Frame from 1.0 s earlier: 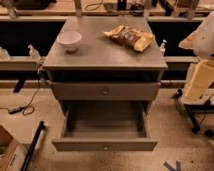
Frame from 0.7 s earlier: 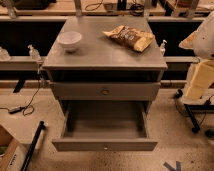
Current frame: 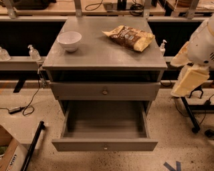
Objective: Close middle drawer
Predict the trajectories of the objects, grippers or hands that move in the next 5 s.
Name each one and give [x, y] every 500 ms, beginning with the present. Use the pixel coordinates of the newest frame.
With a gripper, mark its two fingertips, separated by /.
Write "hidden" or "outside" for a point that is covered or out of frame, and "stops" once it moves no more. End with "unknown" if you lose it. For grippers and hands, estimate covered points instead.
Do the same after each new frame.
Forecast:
robot gripper: [171, 64]/[173, 94] [158, 97]/[159, 100] [153, 103]/[154, 106] [146, 113]/[148, 117] [140, 124]/[141, 127] [138, 127]/[139, 130] [135, 130]/[137, 133] [134, 136]/[136, 139] [134, 145]/[135, 148] [133, 150]/[134, 153] [131, 151]/[133, 155]

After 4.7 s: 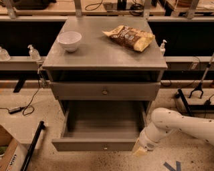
gray wooden drawer with brass knob: [105, 125] [105, 125] [105, 125] [105, 125] [105, 124] [105, 123] [105, 121] [105, 117] [105, 114] [105, 108] [105, 107]
robot gripper: [133, 151]/[134, 154] [131, 151]/[132, 155] [128, 152]/[130, 155] [127, 152]/[128, 155] [126, 152]/[128, 155] [126, 151]/[127, 154] [125, 147]/[126, 150] [123, 142]/[125, 144] [122, 136]/[123, 139] [121, 131]/[122, 133] [119, 129]/[121, 131]

